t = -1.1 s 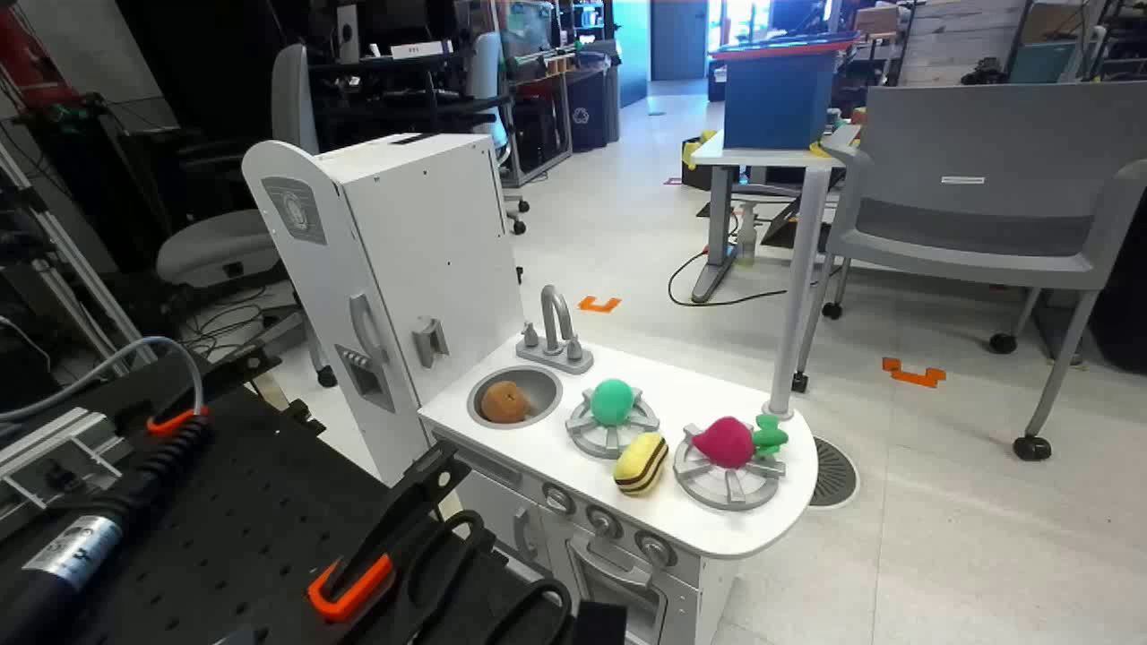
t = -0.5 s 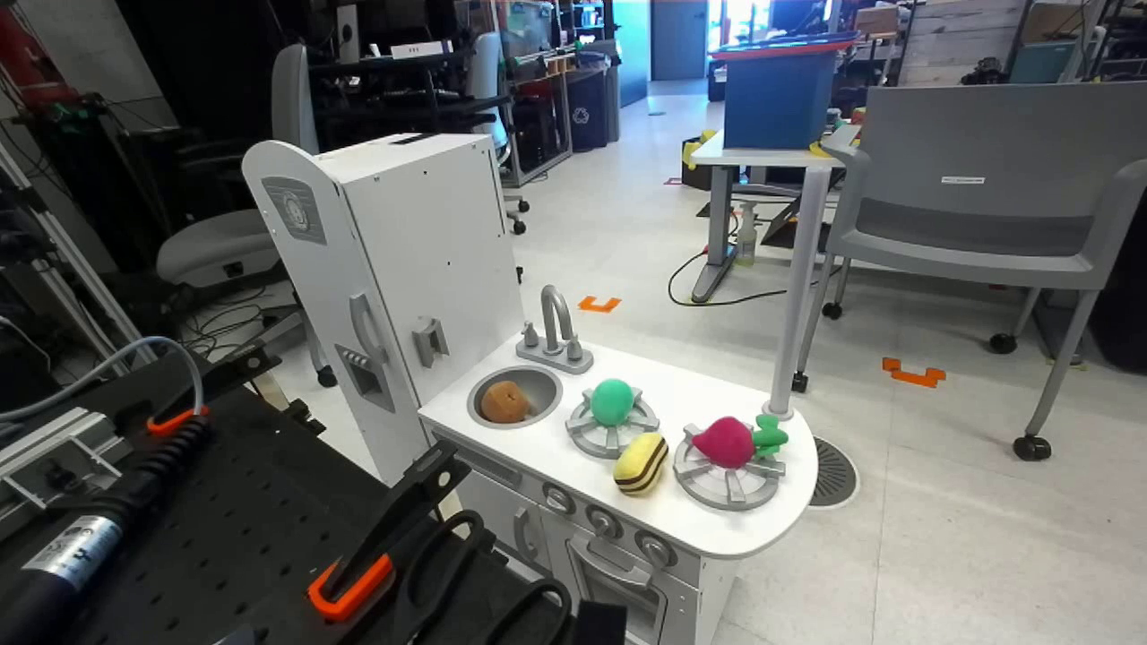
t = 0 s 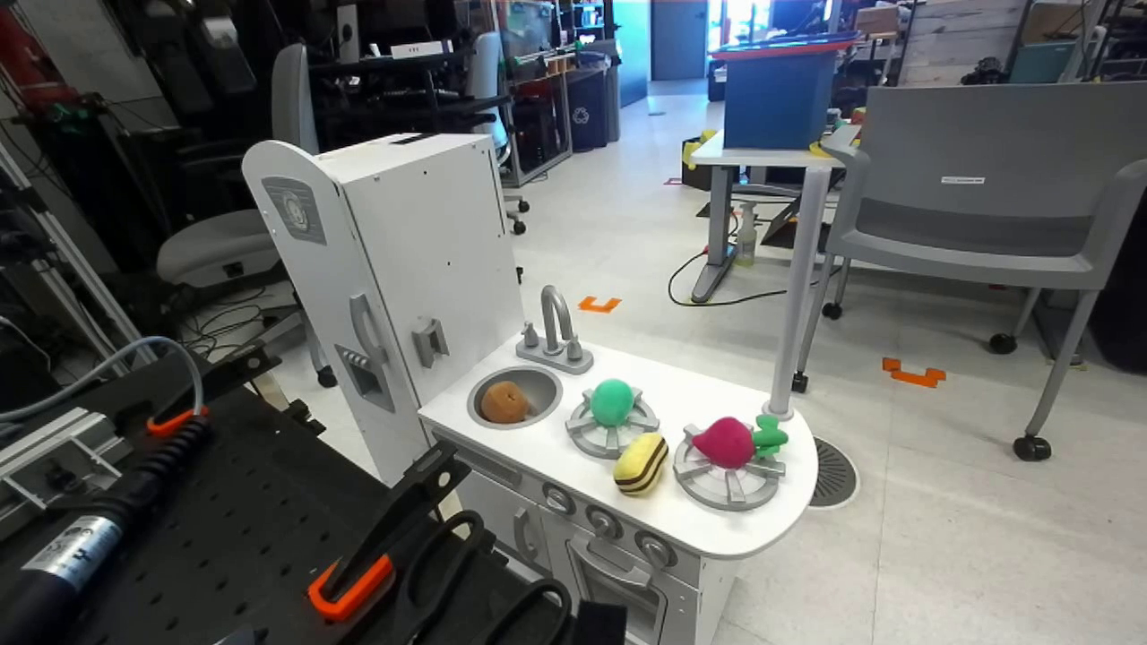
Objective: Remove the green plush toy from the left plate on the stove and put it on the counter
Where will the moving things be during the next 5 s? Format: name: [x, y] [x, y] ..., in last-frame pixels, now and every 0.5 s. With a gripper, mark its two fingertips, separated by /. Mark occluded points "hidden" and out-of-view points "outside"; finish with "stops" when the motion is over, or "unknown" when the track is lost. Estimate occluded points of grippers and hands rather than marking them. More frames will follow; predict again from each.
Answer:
green plush ball: [611, 401] [611, 401] [611, 401] [611, 401] [611, 401] [611, 401] [617, 403] [598, 403] [561, 417] [521, 439] [496, 448]
gripper: [241, 84]/[203, 106] [400, 274]/[353, 263] [538, 359]/[499, 339] [578, 421]/[546, 395] [592, 426]/[564, 400] [610, 409]/[583, 384] [626, 412]/[611, 398] [608, 411]/[601, 405] [534, 430]/[528, 424] [494, 472]/[487, 465] [499, 452]/[493, 445]

